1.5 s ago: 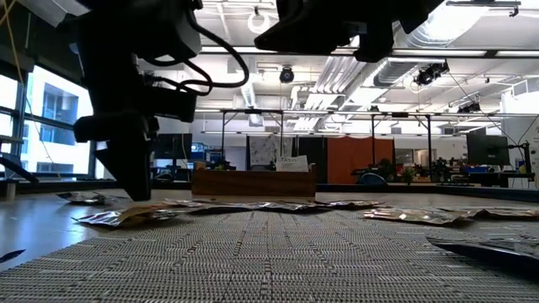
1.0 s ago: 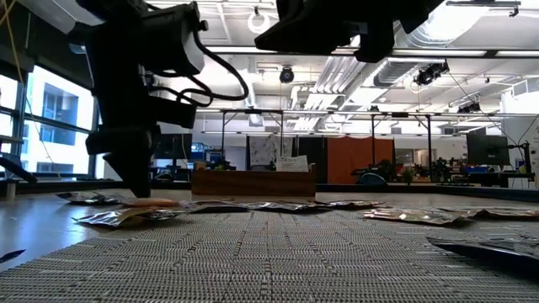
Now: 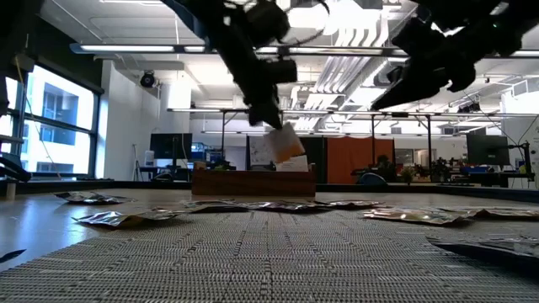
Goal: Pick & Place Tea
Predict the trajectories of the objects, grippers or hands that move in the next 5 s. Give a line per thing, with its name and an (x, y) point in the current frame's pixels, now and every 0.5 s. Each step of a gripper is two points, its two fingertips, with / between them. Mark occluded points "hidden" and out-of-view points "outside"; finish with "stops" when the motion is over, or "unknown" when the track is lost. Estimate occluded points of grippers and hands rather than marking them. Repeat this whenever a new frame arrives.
white and orange tea packet: (285, 144) (287, 153) (289, 161) (290, 165) (290, 165) (290, 165) (290, 165) (290, 165) (290, 165) hidden (290, 165)
dark green tea packet: (216, 207) (216, 207) (216, 207) (213, 207) (208, 207) (204, 207) (205, 207) (211, 207) (216, 207) stops
dark foil tea packet: (493, 251) (493, 251) (493, 251) (490, 251) (486, 251) (482, 251) (484, 251) (491, 251) (499, 252) stops
dark foil tea packet: (286, 207) (286, 207) (286, 207) (283, 207) (277, 207) (272, 206) (274, 206) (281, 207) (288, 207) stops
red and yellow foil tea packet: (120, 219) (120, 219) (120, 219) (117, 219) (111, 219) stops
gold foil tea packet: (415, 216) (415, 216) (415, 216) (412, 216) (407, 216) (402, 216) (405, 216) (412, 217) (420, 217) stops
robot's left gripper: (279, 128)/(279, 128) (287, 141)/(287, 142) (287, 133)/(288, 141) (224, 94)/(227, 100) (210, 125)/(212, 127) (215, 124)/(217, 124) stops
robot's right gripper: (373, 108)/(373, 108) (380, 115)/(379, 115) (372, 99)/(372, 99) (355, 80)/(354, 83) (329, 139)/(323, 140) (328, 212)/(317, 210) (326, 222)/(324, 223) (275, 134)/(275, 134) (267, 135)/(264, 136) (240, 170)/(242, 175) (221, 191)/(224, 193)

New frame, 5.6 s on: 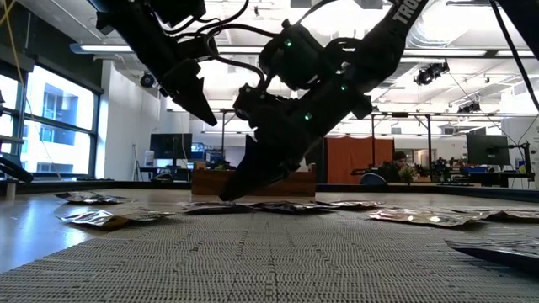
dark green tea packet: (219, 208) (216, 206) (213, 205) (253, 135) (255, 166) stops
dark foil tea packet: (291, 207) (291, 207) (291, 207) (307, 206) stops
robot's right gripper: (221, 196)/(225, 197) (221, 208)/(223, 207) (230, 225)/(230, 224) (260, 117)/(260, 117) (262, 152)/(262, 152) (259, 150)/(261, 149) (252, 127)/(254, 124) (313, 150)/(306, 151) (351, 121)/(336, 128) (460, 124)/(423, 136) outside

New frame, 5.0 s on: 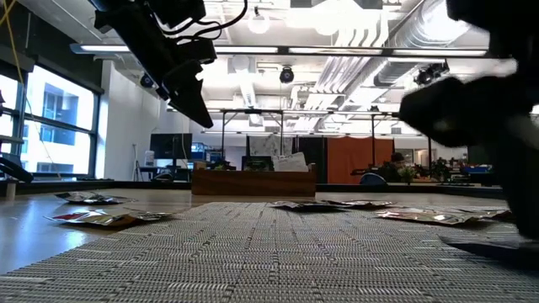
dark foil tea packet: (504, 252) (523, 254) (365, 118) (280, 124) (264, 155) (262, 163) (258, 168) (257, 172) stops
robot's left gripper: (208, 125)/(211, 125) (209, 125)/(212, 125) (208, 125)/(211, 125) (209, 126)/(211, 126) (209, 125)/(212, 125) (209, 125)/(212, 125) (208, 126)/(211, 126) (207, 127)/(209, 127) (188, 130)/(191, 129) (98, 154)/(100, 151) (74, 182)/(81, 182)
robot's right gripper: outside outside (372, 111)/(365, 107) (285, 126)/(283, 124) (270, 152)/(268, 150) (269, 153)/(266, 151) (269, 159)/(261, 153) (269, 158)/(258, 147) (262, 125)/(254, 112) (241, 122)/(236, 117) (227, 101)/(223, 100)

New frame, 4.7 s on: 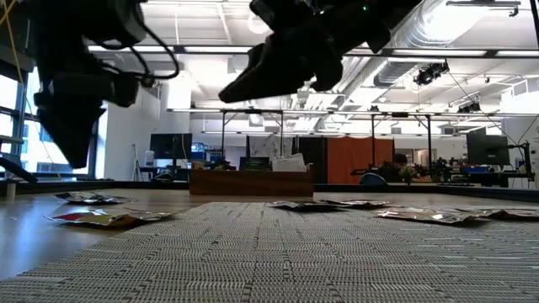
dark green tea packet: (93, 199) (94, 199) (110, 197) (193, 129) (208, 103) (210, 104) (222, 110) (244, 120) (259, 136) (258, 149) (256, 161)
robot's left gripper: (79, 166)/(84, 165) (80, 198)/(88, 197) (94, 200)/(96, 199) (182, 126)/(184, 125) (198, 103)/(200, 102) (201, 102)/(203, 101) (194, 107)/(199, 106) (185, 113)/(192, 113) stops
robot's right gripper: (225, 98)/(221, 97) (227, 103)/(223, 101) (218, 92)/(218, 93) (222, 105)/(229, 113) (214, 92)/(220, 101) (219, 103)/(220, 104) (227, 118)/(228, 118) (249, 84)/(249, 84) (264, 131)/(264, 131) (269, 151)/(269, 151) (264, 148)/(261, 145)

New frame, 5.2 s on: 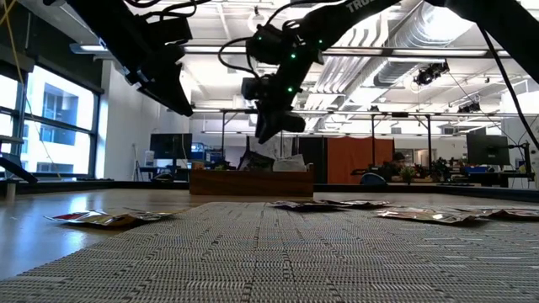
dark foil tea packet: (307, 206) (307, 206) (307, 206) (307, 206) (304, 206) (305, 203) (304, 182) (313, 204) (315, 210) (308, 206) (305, 207)
robot's left gripper: (185, 112)/(191, 113) (184, 113)/(189, 113) (185, 116)/(188, 113) (183, 118)/(184, 114) (189, 113)/(192, 108) (192, 111)/(195, 105) (211, 96)/(216, 86) (239, 121)/(242, 112) (263, 151)/(268, 141) (293, 190)/(302, 183) (294, 201)/(301, 186)
robot's right gripper: (259, 142)/(256, 137) (285, 104)/(282, 102) (338, 116)/(330, 117) (313, 160)/(304, 157) (344, 214)/(333, 204) (353, 226)/(352, 225) (332, 160)/(331, 160) (330, 156)/(330, 156) (348, 177)/(347, 177) (350, 224)/(350, 224) (354, 229)/(354, 229)

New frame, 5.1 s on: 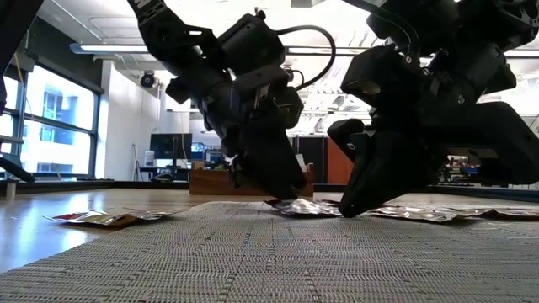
dark foil tea packet: (305, 207) (306, 206) (306, 205) (292, 176) (269, 130) (247, 86) (242, 81) (240, 87) (241, 98) (259, 136) (263, 151)
robot's left gripper: (292, 201)/(300, 186) (281, 207)/(289, 192) (280, 203)/(282, 198) (279, 178)/(279, 178) (228, 84)/(228, 84) (222, 75)/(222, 75) (224, 79)/(224, 79) (222, 82)/(222, 82) (212, 98)/(217, 94) (201, 109)/(207, 108) (192, 127)/(199, 127)
robot's right gripper: (354, 229)/(354, 229) (355, 230)/(355, 230) (352, 229)/(352, 229) (336, 152)/(331, 152) (313, 98)/(310, 103) (251, 91)/(256, 105) (247, 87)/(250, 99) (249, 93)/(249, 94) (251, 96)/(251, 96) (271, 125)/(271, 125) (270, 148)/(270, 148)

